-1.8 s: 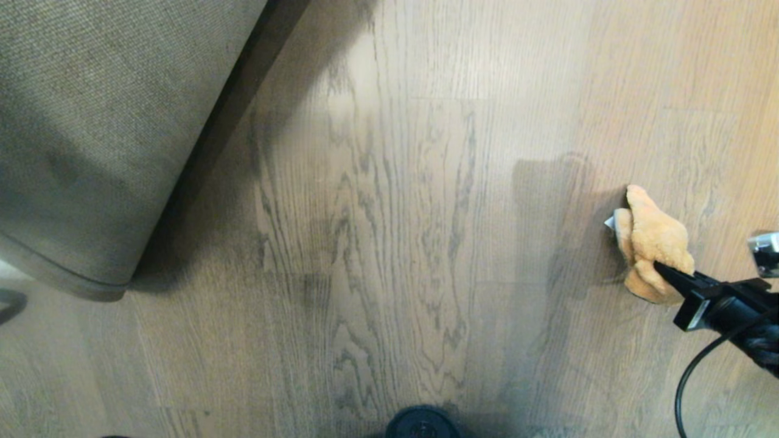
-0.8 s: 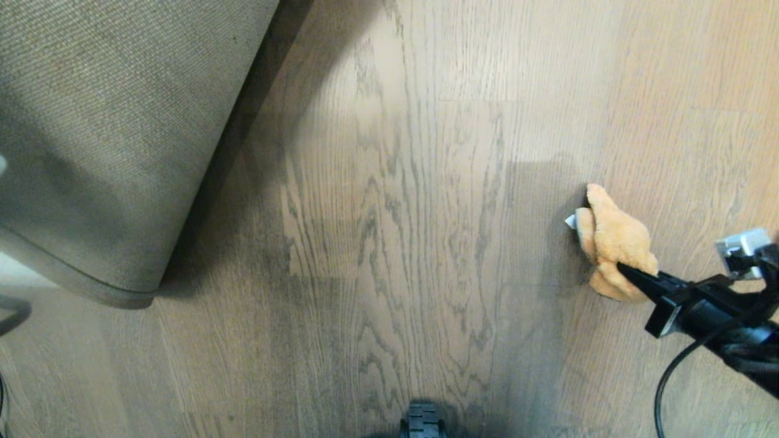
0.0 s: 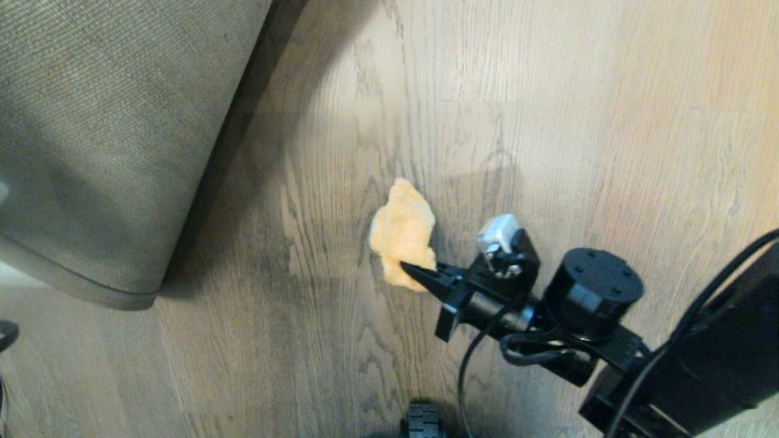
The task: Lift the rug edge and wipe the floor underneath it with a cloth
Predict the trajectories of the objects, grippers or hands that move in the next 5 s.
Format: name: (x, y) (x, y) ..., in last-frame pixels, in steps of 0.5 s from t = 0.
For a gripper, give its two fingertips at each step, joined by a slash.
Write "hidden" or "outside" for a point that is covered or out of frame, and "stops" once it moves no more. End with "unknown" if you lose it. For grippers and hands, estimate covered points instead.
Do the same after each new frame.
orange cloth: (403, 235) (381, 237) (360, 238) (355, 228) (373, 203) (361, 212) (350, 221) (359, 214) (372, 205) (386, 195) (411, 180)
robot's right gripper: (411, 258)/(413, 256) (302, 303)/(304, 301) (318, 282)/(321, 281) (357, 231)/(359, 230) (418, 179)/(420, 179) (438, 159)/(440, 159) (352, 234)/(355, 233) (304, 278)/(307, 276) (353, 227)/(355, 226) (400, 188)/(402, 187) (439, 165)/(441, 165)

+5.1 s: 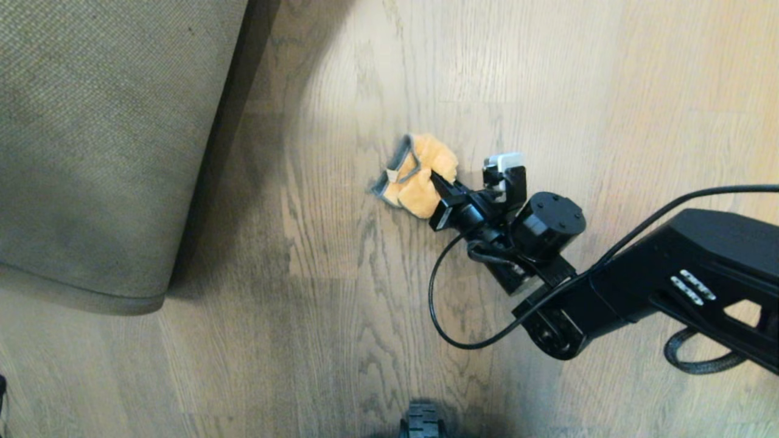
orange cloth: (417, 176) (402, 221) (381, 258) (366, 283) (394, 236) (424, 183) (441, 155) (421, 193) (401, 230) (400, 243) (437, 206)
light grey rug: (107, 142) (107, 142) (107, 142) (107, 142) (108, 143) (108, 143) (108, 144) (108, 144) (108, 144) (135, 145) (214, 148)
robot's right gripper: (436, 171)/(439, 171) (416, 220)/(419, 219) (385, 267)/(387, 266) (362, 302)/(365, 301) (392, 244)/(394, 243) (462, 169)/(464, 169) (481, 153)/(483, 153) (438, 229)/(440, 228) (388, 270)/(391, 269) (411, 244)/(413, 243) (475, 201)/(478, 201)

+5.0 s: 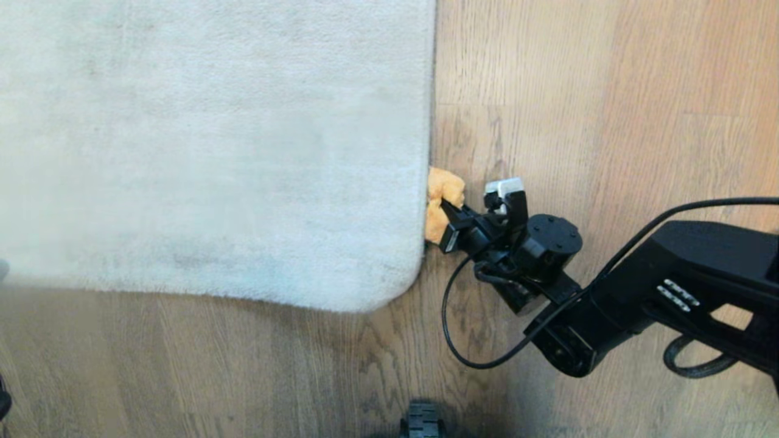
orange cloth: (437, 206) (449, 192) (495, 169) (568, 164) (626, 184) (656, 198) (686, 204) (715, 210) (742, 223) (744, 228) (741, 232)
robot's left gripper: outside outside outside outside outside outside outside outside/(3, 197) (23, 194)/(27, 195) (59, 181)/(62, 182) (83, 178)/(86, 179)
robot's right gripper: (475, 201)/(478, 201) (485, 192)/(487, 192) (527, 174)/(529, 174) (602, 178)/(604, 178) (653, 193)/(656, 193) (686, 199)/(689, 199) (710, 210)/(714, 210) (741, 217)/(745, 217) outside outside (766, 248)/(770, 248)

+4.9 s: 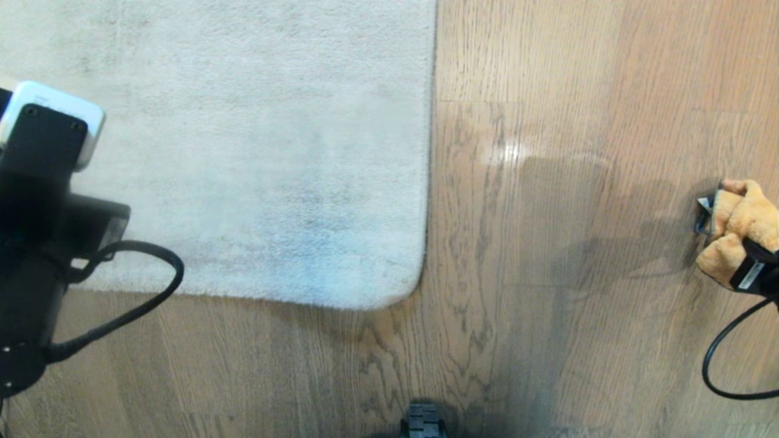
orange cloth: (742, 231) (736, 235) (727, 236) (722, 236) (714, 236) stops
robot's left gripper: (77, 179)/(80, 179) (93, 175)/(96, 176) (106, 162)/(109, 163) (138, 166)/(141, 167) (155, 170)/(158, 170) (157, 168)/(159, 169) (150, 166)/(153, 167) (135, 173)/(138, 174) (110, 178)/(113, 178) (90, 176)/(93, 177) (68, 178)/(71, 179)
robot's right gripper: (769, 246)/(773, 246) (761, 252)/(765, 253) (749, 252)/(752, 253) (744, 254)/(747, 254) (722, 253)/(762, 259) (718, 254)/outside (736, 272)/outside outside outside (762, 348)/(764, 347) outside

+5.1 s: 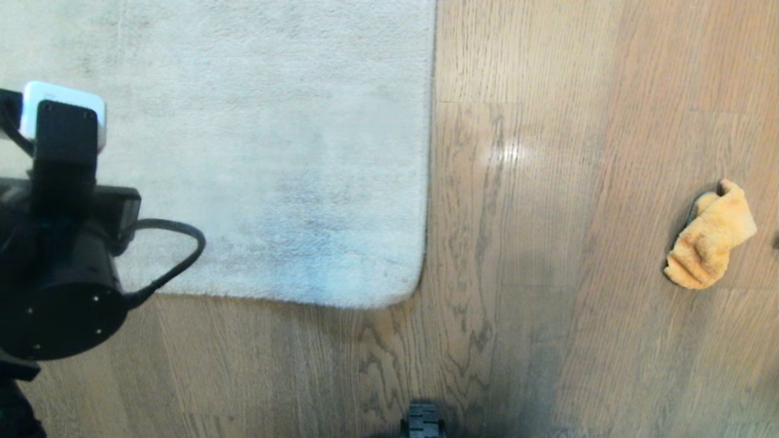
robot's left gripper: (69, 183)/(72, 183) (76, 200)/(79, 200) (60, 210)/(64, 211) (100, 228)/(103, 228) (213, 260)/(215, 261) (284, 324)/(285, 325) (304, 348)/(305, 349) (325, 322)/(326, 322) (356, 285)/(357, 286) (369, 290)/(370, 290) (371, 295)/(372, 296)

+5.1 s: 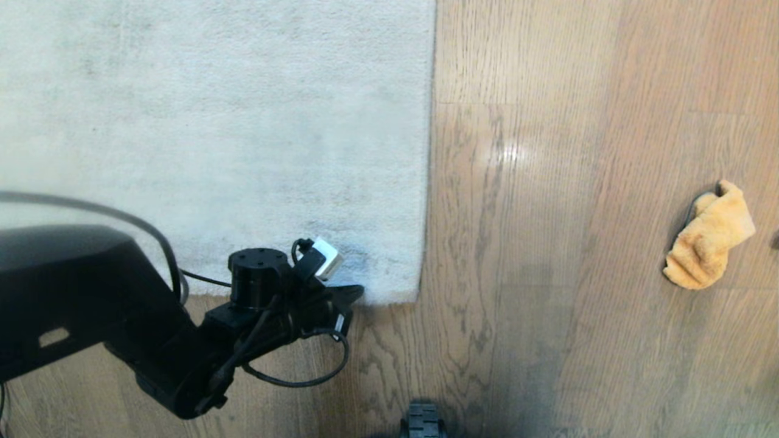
robot's left gripper: (368, 297)/(369, 298) (324, 333)/(325, 334) (273, 363)/(274, 364) (211, 355)/(213, 356) (156, 379)/(158, 380) (122, 437)/(125, 437) outside outside stops

